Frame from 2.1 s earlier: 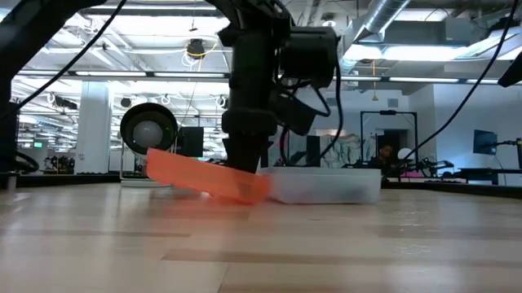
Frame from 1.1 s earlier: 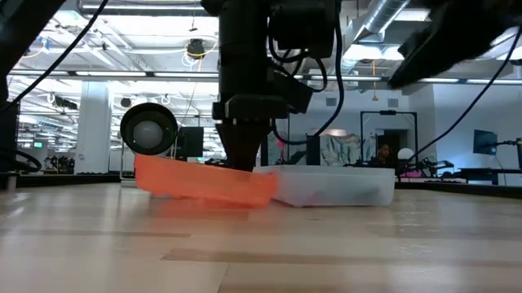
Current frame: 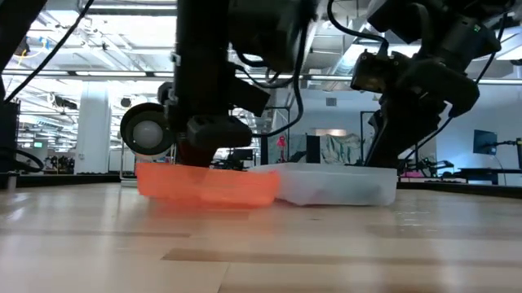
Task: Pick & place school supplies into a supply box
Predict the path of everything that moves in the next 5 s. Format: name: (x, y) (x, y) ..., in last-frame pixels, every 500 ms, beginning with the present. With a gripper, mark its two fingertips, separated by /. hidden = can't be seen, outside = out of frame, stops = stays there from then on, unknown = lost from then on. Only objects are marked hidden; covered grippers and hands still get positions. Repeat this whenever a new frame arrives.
clear supply box with orange lid: (267, 185) (272, 186) (281, 186) (290, 187) (290, 187) (290, 187) (290, 187) (290, 187) (291, 184) (294, 178) (302, 159)
robot's left gripper: (186, 167)/(192, 179) (156, 175)/(162, 187) (159, 172)/(166, 183) (165, 164)/(172, 174) (159, 126)/(159, 131) (114, 182)/(110, 186) (135, 204)/(131, 207) (144, 204)/(141, 208) (160, 185)/(159, 187) (163, 173)/(162, 172) (182, 136)/(184, 131)
robot's right gripper: (372, 168)/(369, 169) (383, 168)/(380, 171) (424, 167)/(418, 172) (431, 155)/(424, 160) (410, 136)/(405, 139) (427, 175)/(420, 174) (407, 180)/(401, 179) (393, 202)/(388, 201) stops

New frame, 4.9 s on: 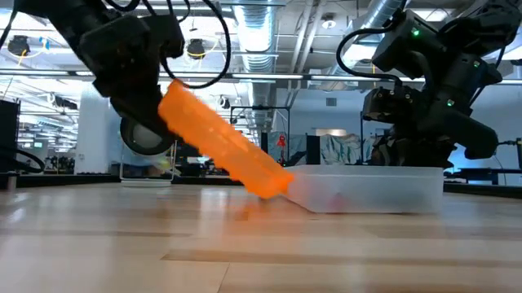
clear supply box with orange lid: (300, 161) (308, 151) (312, 147) (327, 157) (329, 174) stops
robot's left gripper: (176, 141)/(177, 136) (208, 120)/(212, 113) (231, 105)/(237, 96) (266, 126)/(272, 116) (280, 123)/(287, 113) (282, 113)/(290, 101) (294, 20)/(301, 2) outside outside outside (131, 8)/outside
robot's right gripper: (391, 200)/(385, 199) (384, 196)/(379, 196) (379, 193)/(374, 192) (365, 186)/(362, 185) (374, 192)/(371, 192) (389, 187)/(387, 188) (374, 44)/(371, 53) outside outside outside (419, 11)/(413, 20)

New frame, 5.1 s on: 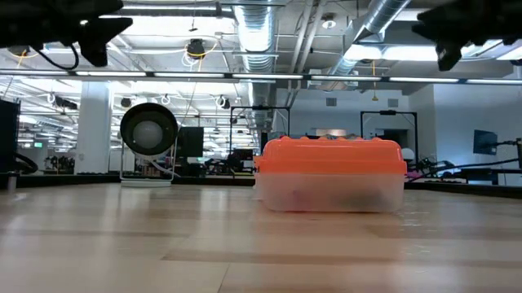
robot's left gripper: (132, 16)/(124, 2) (135, 35)/(126, 22) (134, 40)/(125, 29) (135, 51)/(126, 40) (131, 65)/(120, 55) stops
robot's right gripper: (416, 17)/(411, 26) (422, 27)/(416, 36) (416, 43)/(411, 52) (414, 63)/(409, 71) (413, 67)/(409, 75) stops

